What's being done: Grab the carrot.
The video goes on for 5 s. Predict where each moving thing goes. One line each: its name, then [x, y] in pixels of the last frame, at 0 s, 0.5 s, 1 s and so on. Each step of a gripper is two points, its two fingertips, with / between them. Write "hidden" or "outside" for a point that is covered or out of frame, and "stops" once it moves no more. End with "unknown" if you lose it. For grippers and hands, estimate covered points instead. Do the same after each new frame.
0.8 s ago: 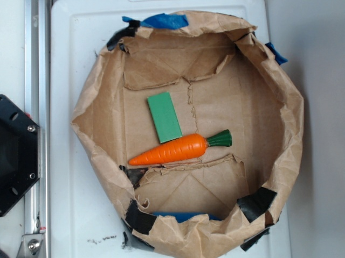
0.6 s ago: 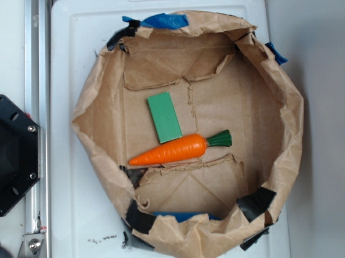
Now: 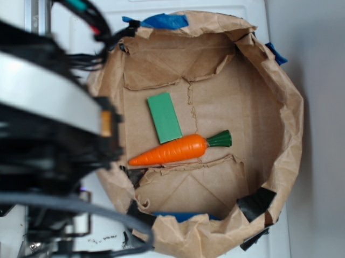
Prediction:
blue plastic bottle: [189, 223] [189, 223] [189, 223] [189, 223] [189, 223] [189, 223] [189, 223] [189, 223] [189, 218] [191, 209] [191, 207]
robot's right gripper: [79, 119]/[78, 199] [164, 113]/[158, 180] [177, 107]/[169, 172] [195, 99]/[194, 155] [196, 93]/[193, 142] [197, 113]/[190, 158] [188, 121]/[183, 168] [190, 126]/[187, 171] [191, 127]/[188, 171] [191, 134]/[188, 169] [190, 133]/[188, 168]

